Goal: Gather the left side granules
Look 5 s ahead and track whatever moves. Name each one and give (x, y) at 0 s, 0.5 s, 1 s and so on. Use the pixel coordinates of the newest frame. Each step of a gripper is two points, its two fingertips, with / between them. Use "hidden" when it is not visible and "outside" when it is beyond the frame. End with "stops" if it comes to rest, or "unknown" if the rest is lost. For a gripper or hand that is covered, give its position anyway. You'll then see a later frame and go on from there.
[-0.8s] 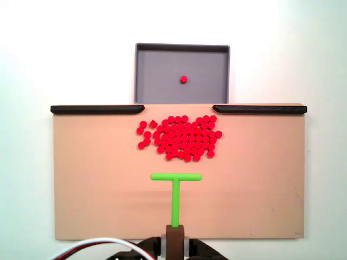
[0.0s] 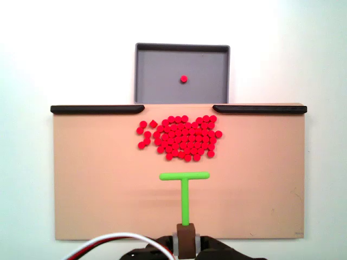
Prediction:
green T-shaped pusher with brown handle: (185, 210) (186, 210) (183, 209) (166, 209) (133, 211) (107, 188) (99, 161) (95, 149) (92, 148) (98, 146) (104, 145)
black robot gripper: (174, 237)/(199, 237) (173, 235)/(198, 238) (167, 234)/(191, 240) (145, 232)/(167, 243) (105, 225)/(123, 243) (79, 193)/(91, 214) (71, 161)/(78, 182) (67, 145)/(72, 167) (65, 142)/(69, 163) (72, 141)/(76, 162) (79, 141)/(83, 161)

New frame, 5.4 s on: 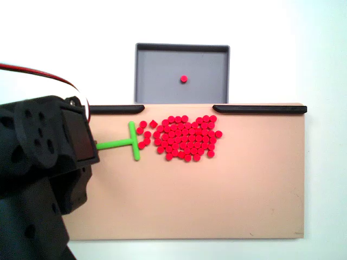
green T-shaped pusher with brown handle: (111, 145) (114, 145) (127, 141) (137, 139) (142, 138) (133, 140) (105, 151) (111, 189) (149, 218) (176, 211) (176, 209)
black robot gripper: (87, 141)/(91, 160) (91, 141)/(94, 160) (106, 137)/(109, 156) (116, 135)/(119, 153) (122, 133)/(125, 152) (112, 135)/(115, 154) (78, 150)/(85, 172) (86, 202)/(103, 218) (129, 243)/(155, 251) (161, 238)/(187, 240) (163, 234)/(189, 236)

